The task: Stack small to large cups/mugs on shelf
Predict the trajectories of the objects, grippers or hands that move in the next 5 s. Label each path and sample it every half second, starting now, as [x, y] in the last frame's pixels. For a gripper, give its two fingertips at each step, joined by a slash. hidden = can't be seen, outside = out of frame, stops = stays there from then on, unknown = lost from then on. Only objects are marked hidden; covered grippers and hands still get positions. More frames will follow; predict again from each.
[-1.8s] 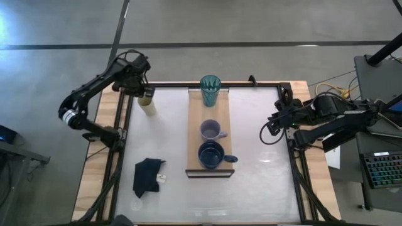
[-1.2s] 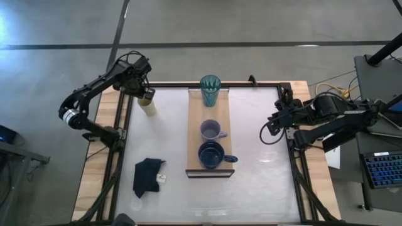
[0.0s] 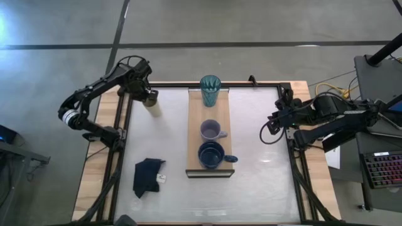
beige cup: [152, 107] [166, 103] [179, 100] [192, 102] [202, 105] [206, 106] [207, 108] [209, 109] stops
robot's left gripper: [146, 100]/[146, 100] [146, 90]/[146, 90] [166, 92]/[166, 92] [183, 96]/[183, 96] [193, 100]/[193, 100] [198, 100]/[198, 100] [200, 102]/[200, 102] stops
robot's right gripper: [268, 117]/[271, 114] [268, 117]/[271, 114] [268, 116]/[271, 113] [268, 116]/[271, 113] [268, 116]/[271, 113] [268, 116]/[271, 113] [259, 115]/[262, 112] [239, 120]/[242, 116] [229, 115]/[229, 115] [221, 120]/[221, 120] [221, 116]/[221, 116]

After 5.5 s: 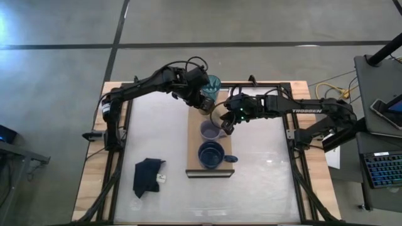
robot's left gripper: [203, 105]/[203, 105] [202, 104]/[205, 105] [203, 101]/[206, 102] [202, 102]/[206, 103] [202, 102]/[206, 104] [199, 99]/[202, 101] [196, 101]/[200, 103] [195, 102]/[199, 104] [193, 102]/[197, 104] [189, 88]/[193, 90] [208, 105]/[208, 111]
robot's right gripper: [220, 118]/[220, 118] [221, 116]/[221, 116] [221, 115]/[221, 115] [219, 114]/[219, 114] [218, 115]/[218, 115] [220, 117]/[220, 117] [220, 109]/[220, 109] [218, 109]/[218, 109] [218, 111]/[218, 111] [234, 98]/[234, 98] [273, 119]/[273, 119]

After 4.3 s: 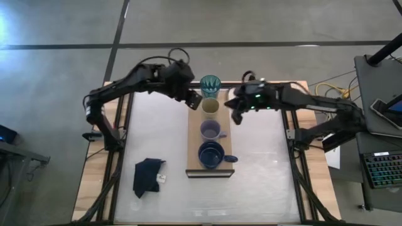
robot's left gripper: [193, 95]/[196, 98] [200, 90]/[201, 95] [205, 124]/[204, 130] [174, 124]/[172, 130] [163, 111]/[162, 115] [162, 115]/[162, 118] [160, 120]/[160, 123] [157, 123]/[157, 125] [157, 126]/[157, 128] stops
robot's right gripper: [223, 105]/[223, 105] [258, 98]/[258, 98] [268, 143]/[268, 143] [294, 136]/[294, 136] [286, 128]/[286, 128] [277, 127]/[277, 127] [265, 132]/[265, 132] [257, 128]/[257, 128] [255, 123]/[255, 123] stops

